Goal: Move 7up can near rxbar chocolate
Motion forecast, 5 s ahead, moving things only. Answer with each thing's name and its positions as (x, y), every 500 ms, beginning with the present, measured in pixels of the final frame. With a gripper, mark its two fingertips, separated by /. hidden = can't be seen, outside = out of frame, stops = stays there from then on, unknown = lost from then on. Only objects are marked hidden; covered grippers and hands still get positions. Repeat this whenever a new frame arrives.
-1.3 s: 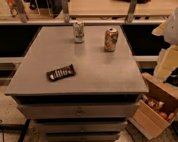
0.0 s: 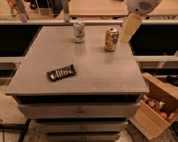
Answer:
robot gripper: (122, 45)/(120, 31) (106, 39)/(106, 26) (93, 37)/(93, 24) (84, 37)/(84, 24) (79, 37)/(79, 25) (76, 39)/(77, 26) (76, 40)/(76, 27) (76, 41)/(76, 28) (75, 40)/(76, 29) (76, 37)/(76, 29) (76, 35)/(75, 28)

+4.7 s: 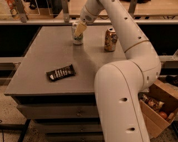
white and green 7up can: (78, 33) (78, 31) (81, 28) (85, 27) (84, 34) (80, 47) (76, 65) (78, 69) (80, 69) (82, 67) (83, 64)
robot gripper: (76, 36)/(76, 29) (77, 33)/(76, 27) (80, 30)/(79, 24) (84, 30)/(83, 23) (83, 37)/(81, 29) (80, 52)/(77, 41) (77, 71)/(74, 59) (79, 75)/(75, 62) (81, 75)/(77, 62) (83, 73)/(79, 61) (84, 69)/(80, 57)

